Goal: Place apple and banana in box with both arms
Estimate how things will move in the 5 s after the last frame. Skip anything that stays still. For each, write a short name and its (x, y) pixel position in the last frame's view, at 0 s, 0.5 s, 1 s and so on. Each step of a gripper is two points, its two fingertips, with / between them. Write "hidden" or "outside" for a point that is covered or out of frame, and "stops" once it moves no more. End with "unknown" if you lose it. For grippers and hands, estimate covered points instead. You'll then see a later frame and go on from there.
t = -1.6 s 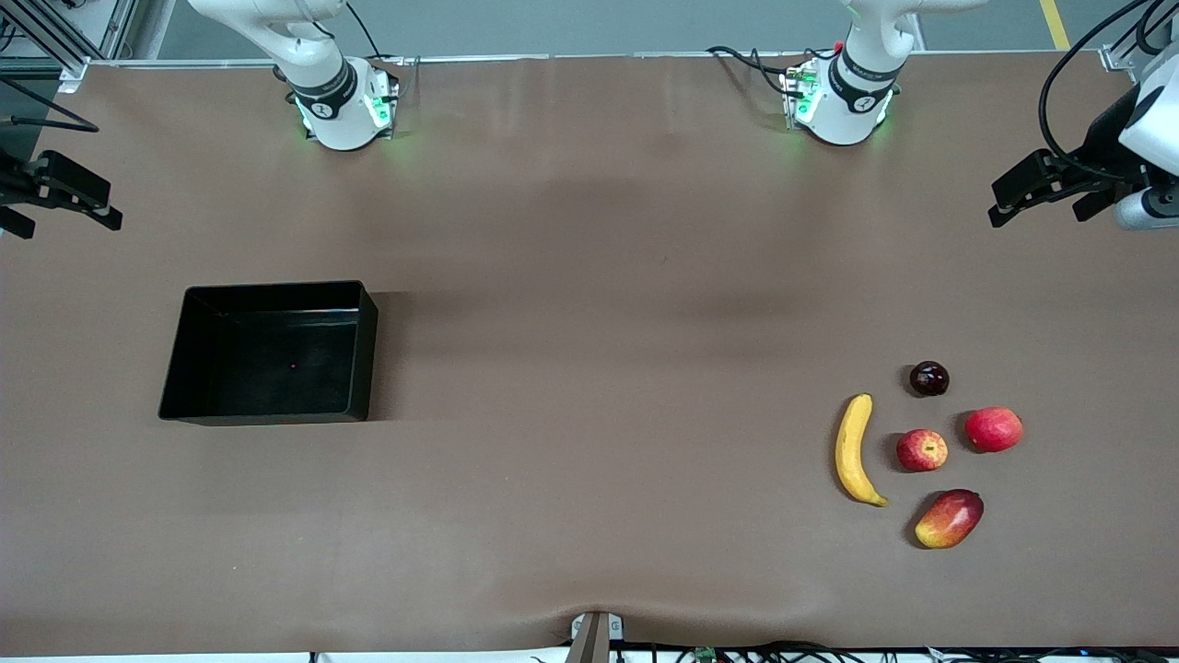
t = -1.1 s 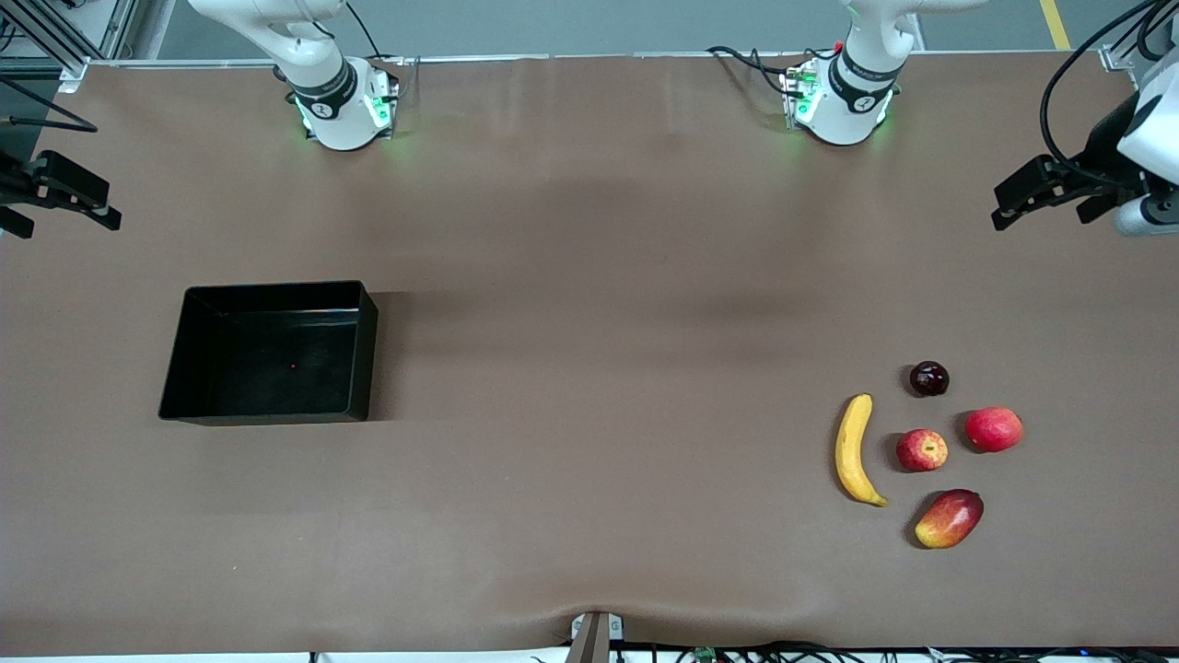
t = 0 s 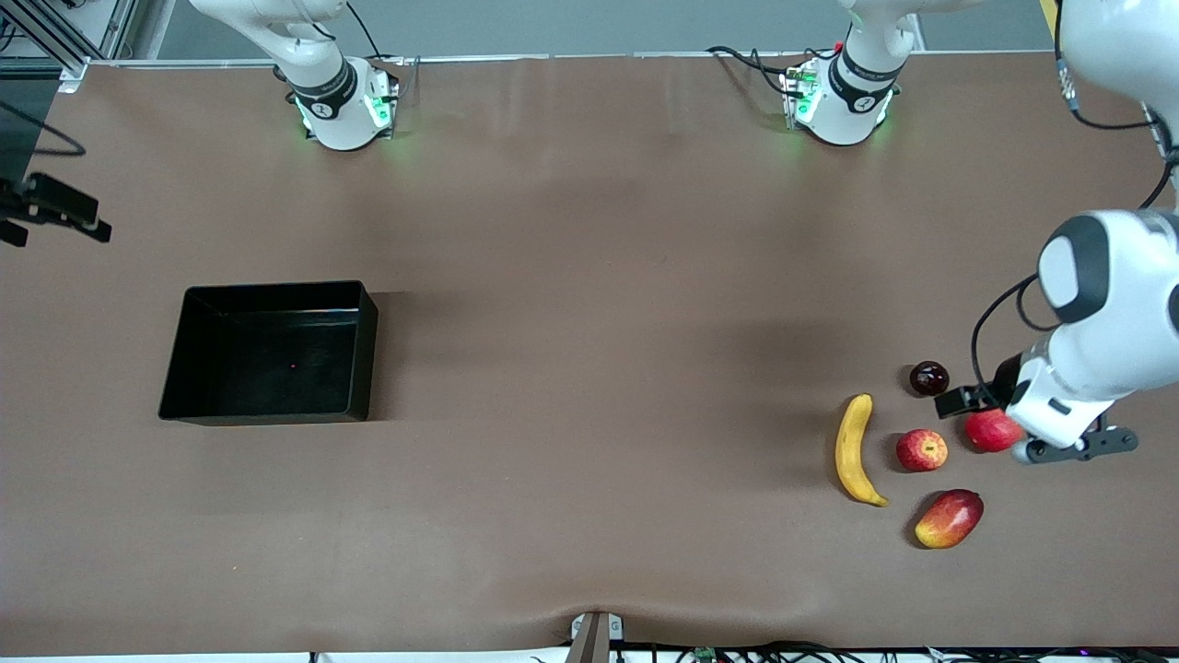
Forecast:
black box: (269, 352) (269, 352) (269, 352) (269, 352) (278, 343) (293, 327) (378, 343) (517, 354) (608, 364) (635, 369) (641, 368)
red-yellow apple: (921, 449) (921, 449) (921, 449) (922, 449) (926, 452) (930, 456) (927, 440) (900, 419) (870, 399) (800, 381) (727, 362)
robot's left gripper: (941, 412)/(1000, 403) (915, 434)/(967, 424) (911, 441)/(960, 431) (904, 447)/(952, 437) (907, 455)/(947, 446) (914, 462)/(947, 455) (911, 444)/(946, 436) (886, 426)/(921, 417) (856, 407)/(890, 396) (790, 393)/(823, 379) (704, 362)/(739, 352)
robot's right gripper: (28, 239)/(106, 235) (64, 296)/(128, 298) (120, 352)/(174, 349) (155, 348)/(200, 343) (191, 342)/(208, 339) (214, 328)/(216, 327) (299, 333)/(301, 333) (437, 337)/(439, 337) (519, 343)/(522, 343) (552, 345)/(562, 346) (523, 343)/(570, 344)

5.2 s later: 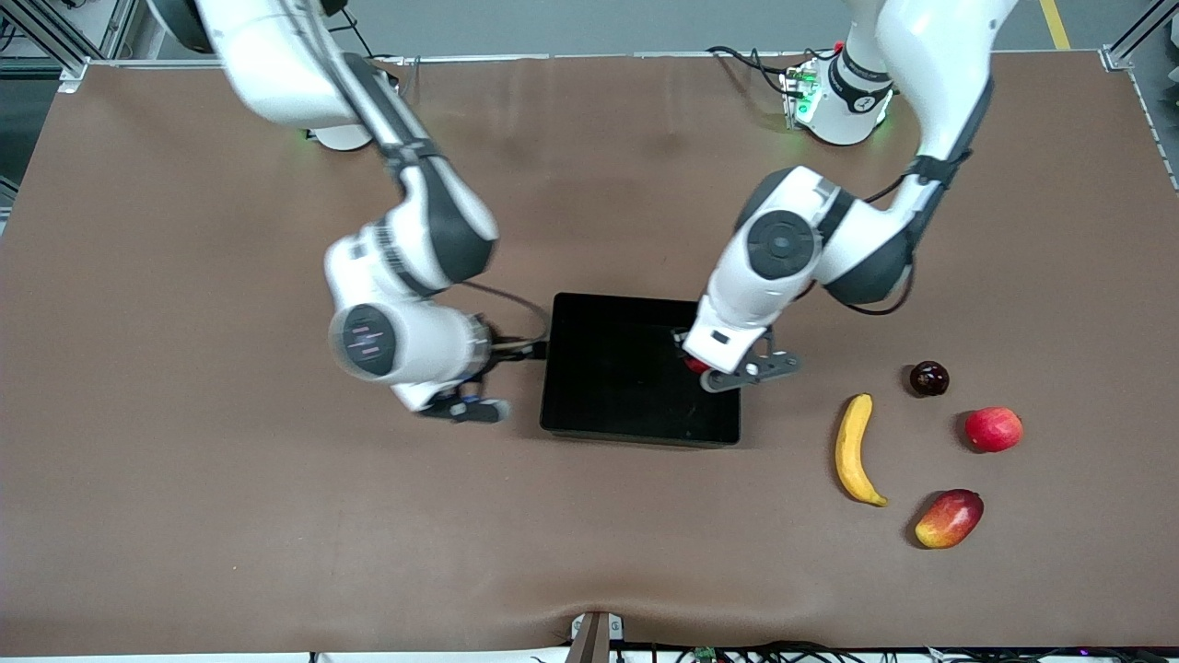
red-yellow apple: (704, 355) hidden hidden hidden (682, 344) stops
yellow banana: (855, 451) (855, 451) (855, 451) (855, 451) (855, 451) (855, 451) (855, 451) (857, 451) (858, 440) (778, 416) (697, 391)
robot's left gripper: (688, 354)/(724, 346) (670, 354)/(704, 348) (667, 350)/(699, 345) (657, 360)/(706, 352) (774, 406)/(831, 401) (824, 436)/(877, 437) (818, 450)/(868, 452) (838, 456)/(859, 456) (841, 444)/(862, 446) (753, 402)/(774, 405) (636, 361)/(657, 365)
robot's right gripper: (489, 348)/(542, 350) (345, 361)/(399, 371) (163, 322)/(221, 331) (67, 232)/(136, 234) (62, 216)/(135, 220) (34, 218)/(109, 223) (41, 221)/(118, 220) (43, 218)/(120, 215) (42, 217)/(118, 214) (36, 217)/(112, 215) (21, 217)/(97, 217)

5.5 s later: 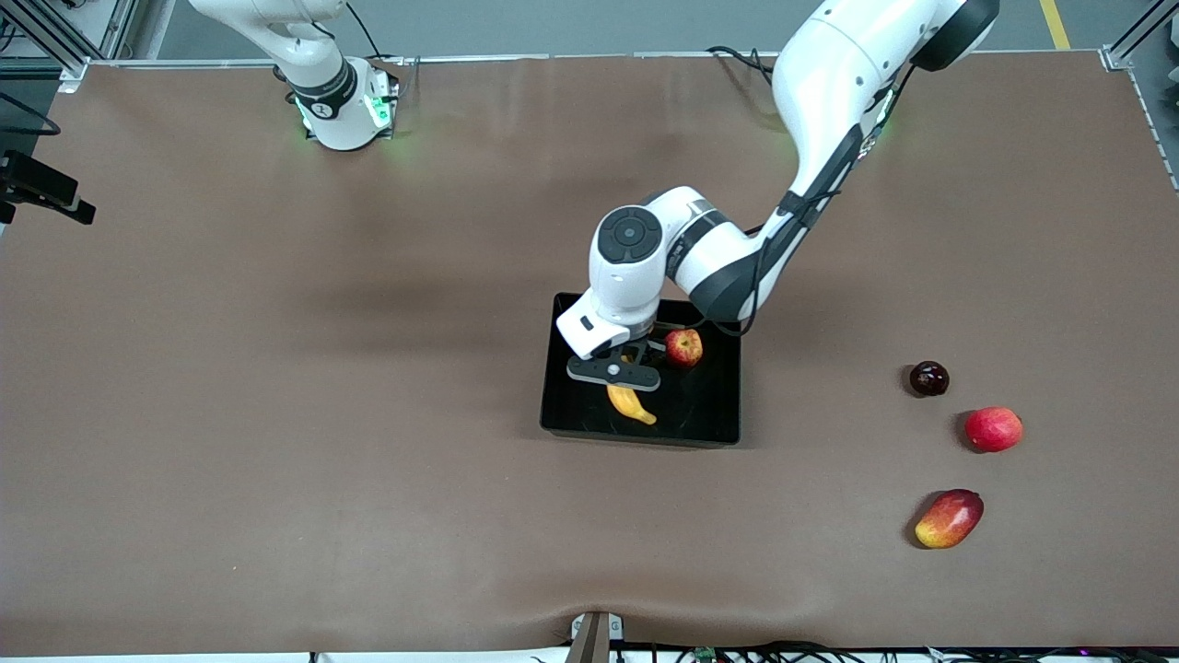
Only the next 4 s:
robot's left gripper: (607, 365)/(626, 369) (595, 363)/(613, 367) (590, 368)/(608, 372) (579, 375)/(628, 381) (702, 410)/(768, 414) (893, 402)/(968, 401) (958, 367)/(1036, 358) (991, 312)/(1068, 299) (994, 245)/(1073, 234)

